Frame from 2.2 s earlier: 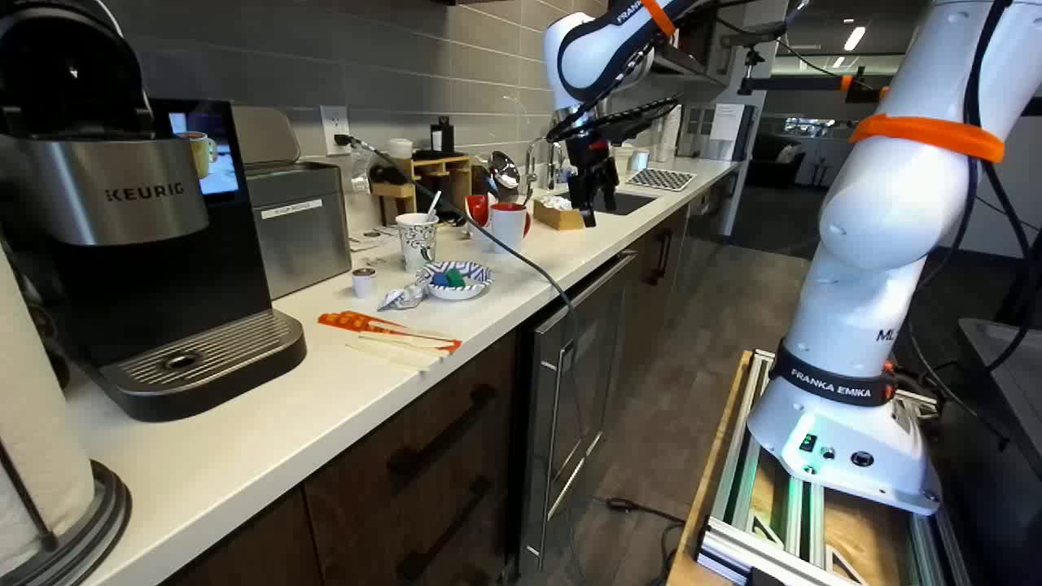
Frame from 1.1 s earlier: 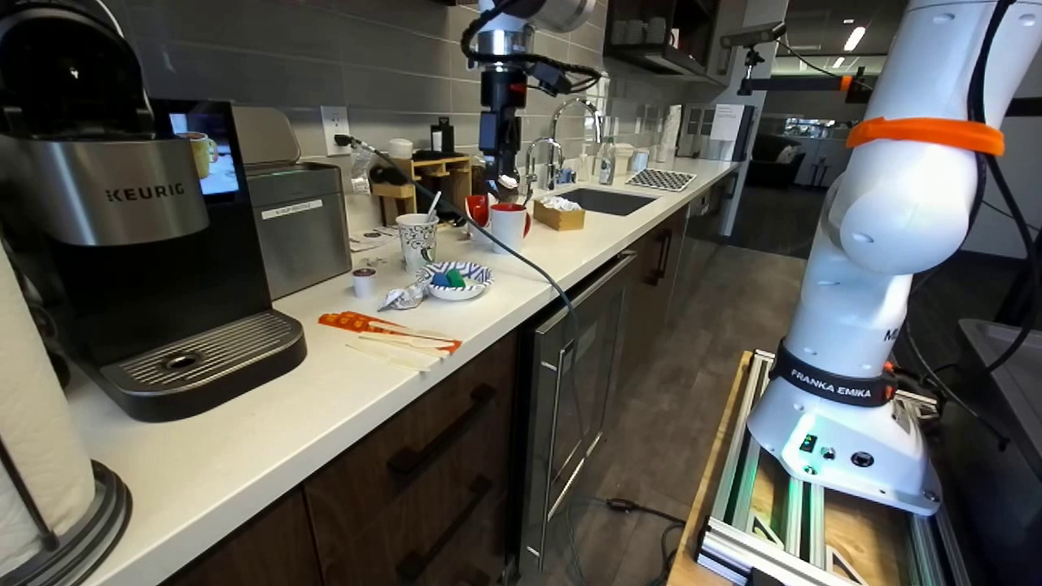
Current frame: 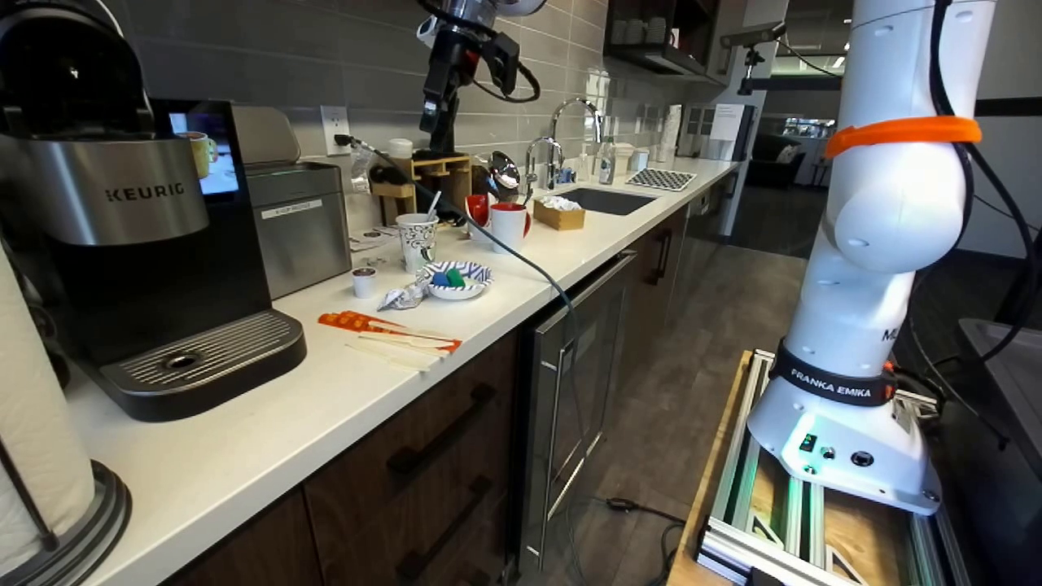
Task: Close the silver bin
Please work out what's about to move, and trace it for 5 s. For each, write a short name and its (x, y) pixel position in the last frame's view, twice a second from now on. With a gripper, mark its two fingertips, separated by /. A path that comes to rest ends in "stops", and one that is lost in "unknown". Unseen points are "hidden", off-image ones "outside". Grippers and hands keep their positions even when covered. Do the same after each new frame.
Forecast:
gripper: (436, 151)/(428, 135) (408, 163)/(401, 139) (369, 161)/(359, 140) (337, 133)/(329, 105) (313, 115)/(316, 99) (303, 110)/(306, 104) (301, 113)/(302, 108) (291, 123)/(284, 124) (296, 138)/(293, 135) (308, 126)/(303, 112) (299, 127)/(290, 112)

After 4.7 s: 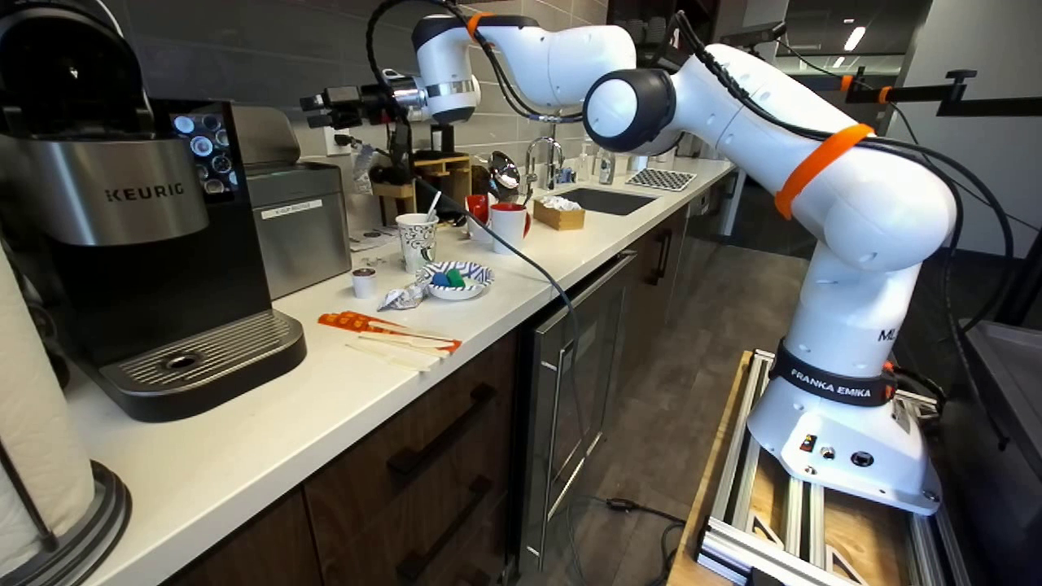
silver bin lid: (259, 137) (259, 137) (259, 137) (259, 137) (260, 135) (263, 134) (271, 149) (279, 163) stops
gripper: (307, 124)/(301, 109) (294, 128)/(284, 114) (293, 125)/(278, 111) (294, 128)/(278, 113) (281, 137)/(264, 122) (297, 128)/(281, 109) (313, 126)/(298, 105) (319, 125)/(307, 100) (343, 120)/(338, 84) (374, 135)/(366, 98) (411, 111)/(406, 70)

